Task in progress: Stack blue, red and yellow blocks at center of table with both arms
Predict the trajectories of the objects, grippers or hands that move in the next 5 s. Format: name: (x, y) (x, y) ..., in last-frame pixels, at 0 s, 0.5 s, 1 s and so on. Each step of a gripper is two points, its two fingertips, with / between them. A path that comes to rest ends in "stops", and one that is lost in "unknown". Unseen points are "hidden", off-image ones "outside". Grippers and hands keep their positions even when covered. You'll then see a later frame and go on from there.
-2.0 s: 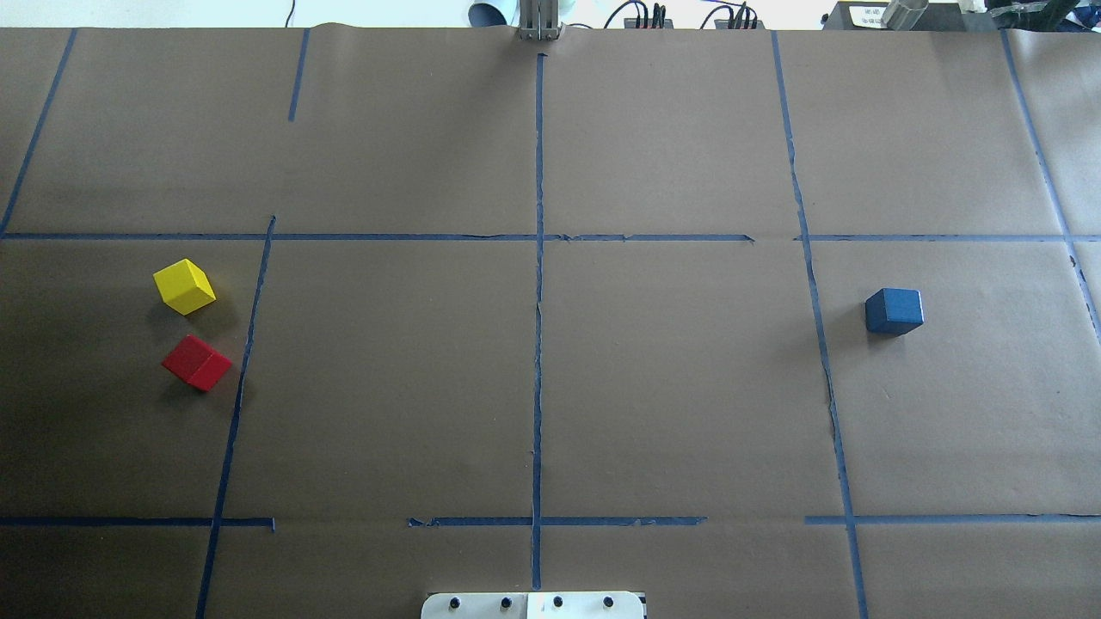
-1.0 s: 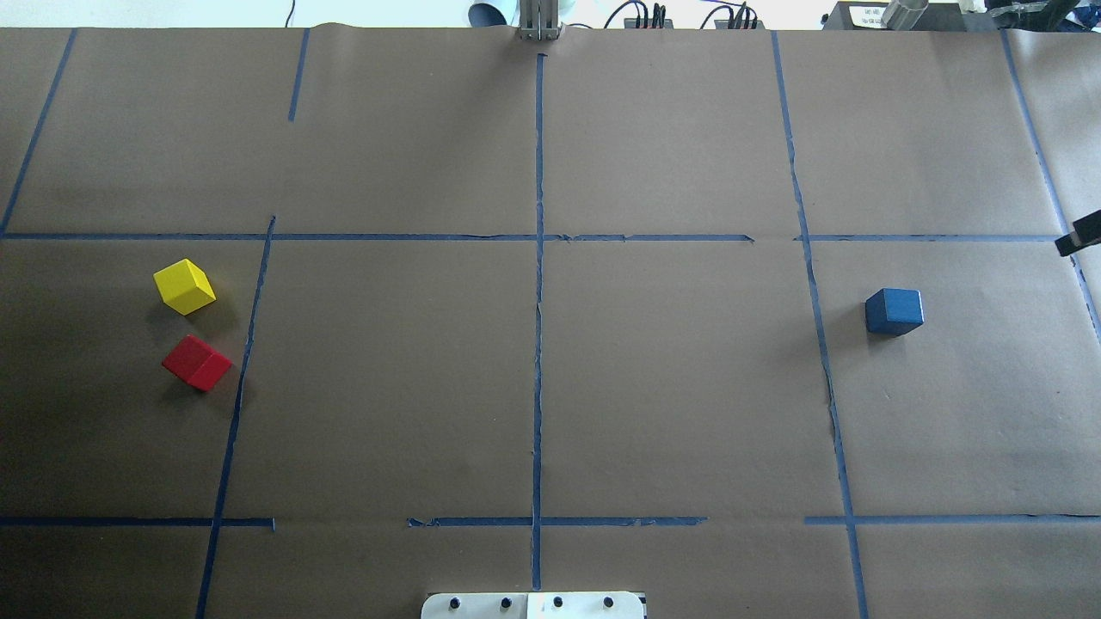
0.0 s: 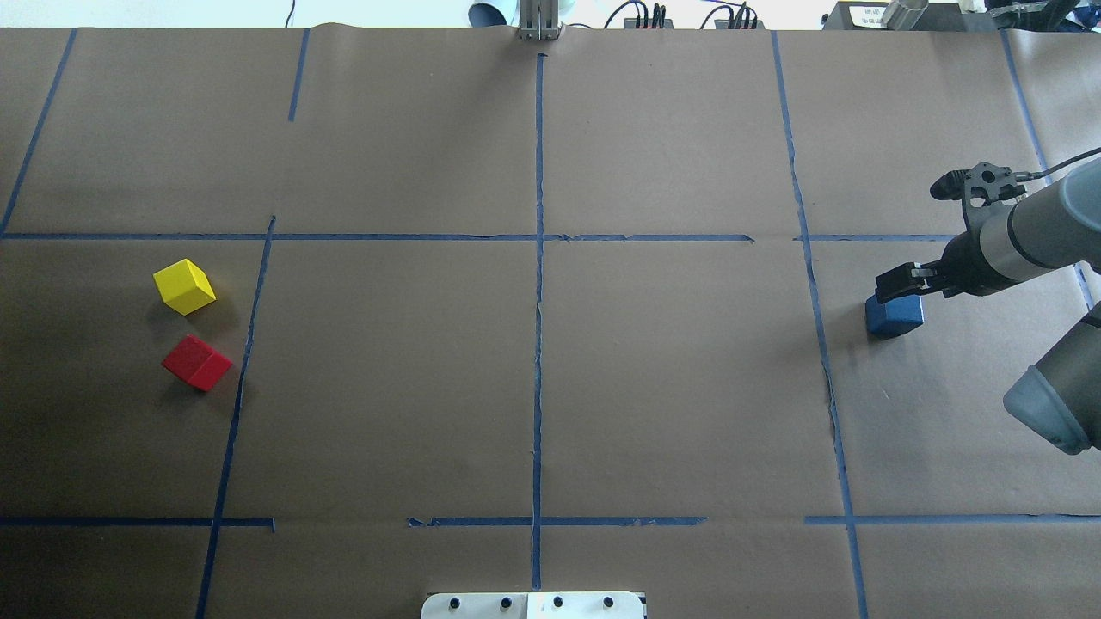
blue block: (895, 311) (895, 311) (872, 298) (773, 278) (623, 287) (537, 312) stops
robot's right gripper: (878, 298)/(939, 293) (875, 317)/(934, 311) (858, 312)/(893, 308) (761, 280)/(795, 275) (597, 291)/(634, 290) (519, 317)/(555, 317) (513, 323)/(560, 323) (514, 263)/(578, 264) (655, 167)/(720, 158) (928, 132)/(986, 103) outside

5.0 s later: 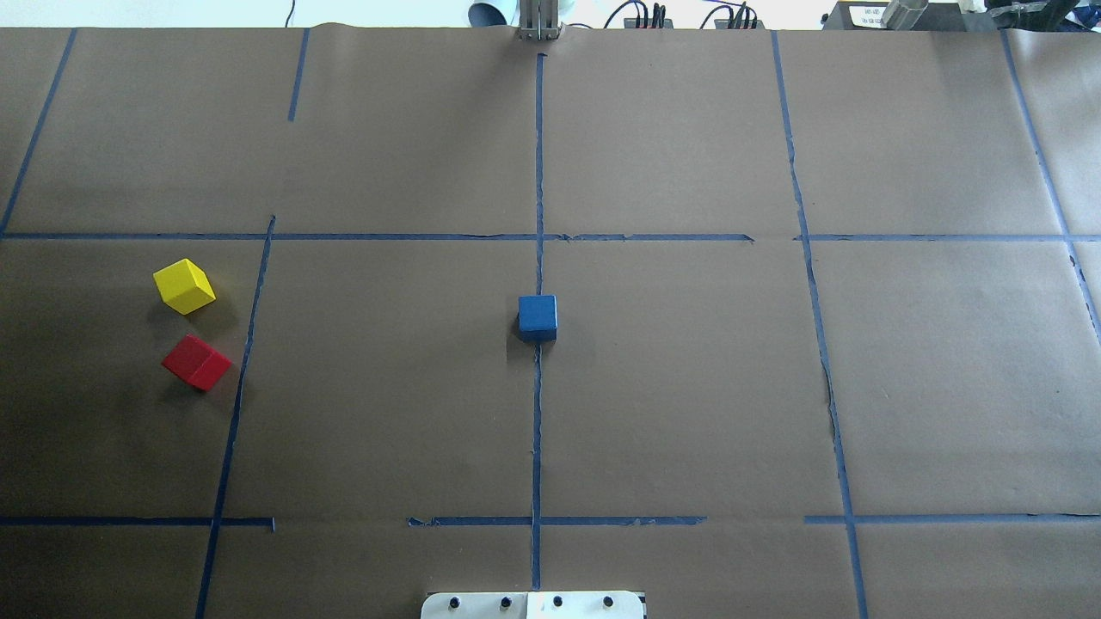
red block: (196, 363) (196, 363) (196, 363) (196, 363) (199, 363) (231, 357) (309, 335) (387, 314) (494, 303) (541, 312) (545, 316)
robot's left gripper: outside (82, 266)/(132, 290) (144, 324)/(198, 347) (147, 350)/(203, 373) (165, 349)/(220, 372) (198, 359)/(231, 374) (233, 346)/(268, 356) (354, 310)/(394, 315) (485, 297)/(525, 297) (527, 308)/(566, 308) (525, 314)/(564, 314)

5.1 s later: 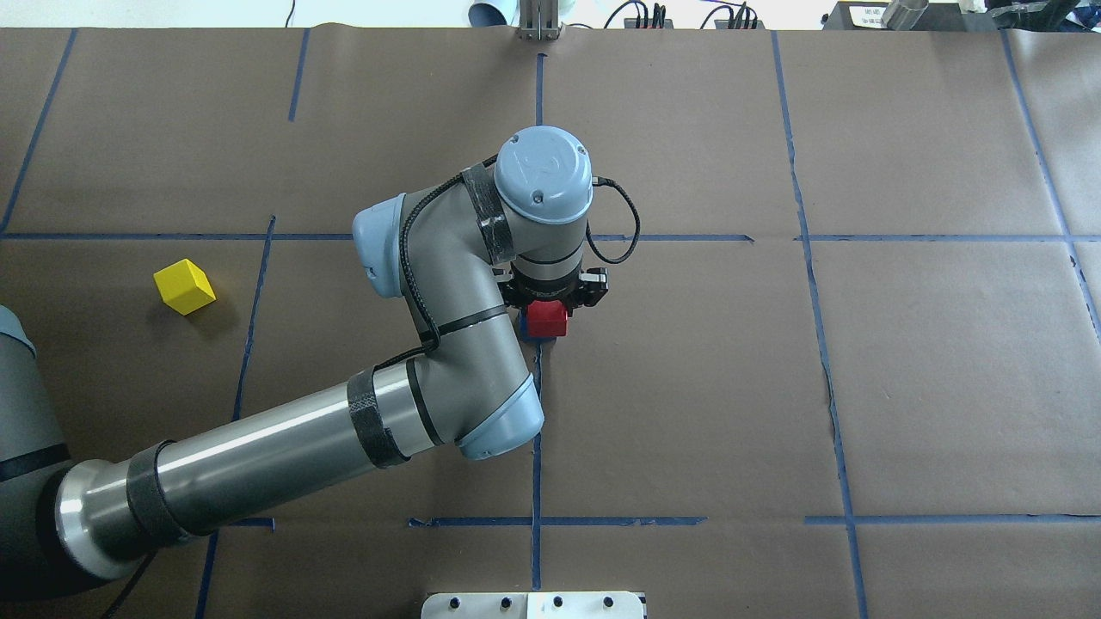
robot's left gripper: (527, 312)/(566, 312) (525, 309)/(564, 309) (520, 306)/(558, 306) (509, 299)/(566, 299) (449, 256)/(516, 259) (266, 213)/(324, 236) (158, 214)/(195, 256) (146, 229)/(171, 278) (164, 250)/(187, 296) (175, 259)/(200, 305) (182, 272)/(201, 307)

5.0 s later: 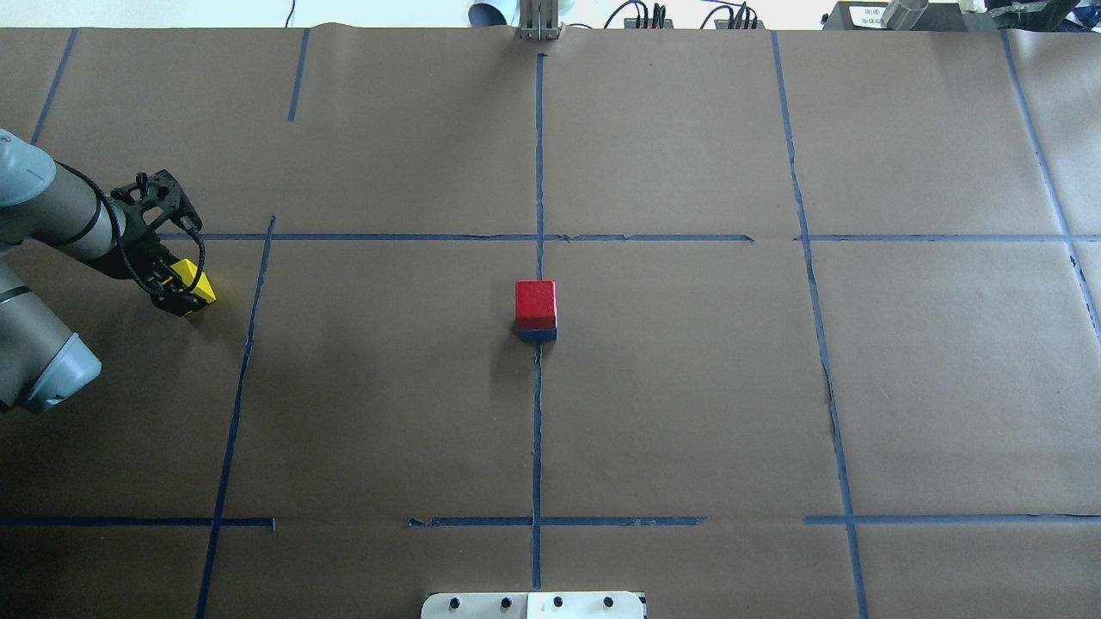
yellow block: (184, 285) (207, 271) (232, 256) (329, 279) (443, 304) (511, 299) (531, 294) stops
robot's left gripper: (180, 271)/(201, 307) (195, 271)/(212, 297) (225, 249)/(254, 266) (313, 267)/(353, 278) (426, 297)/(469, 302) (491, 295)/(534, 296) (513, 289)/(555, 290) stops

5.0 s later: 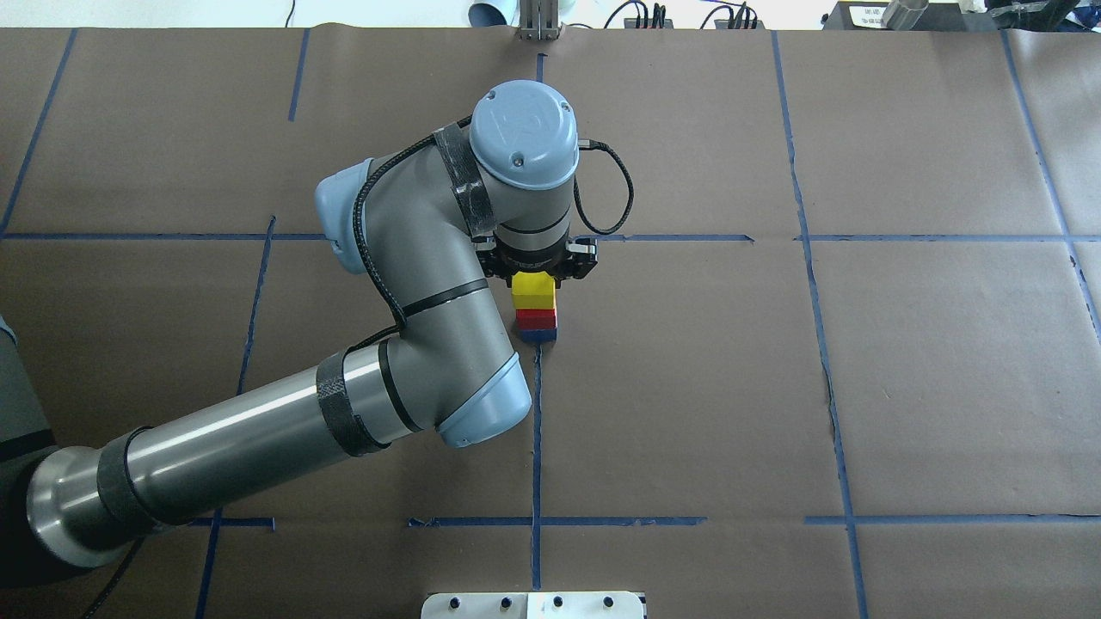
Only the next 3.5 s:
robot's left gripper: (514, 282)/(555, 283) (510, 281)/(554, 282) (501, 273)/(572, 272) (416, 235)/(489, 239) (180, 185)/(245, 209) outside outside outside

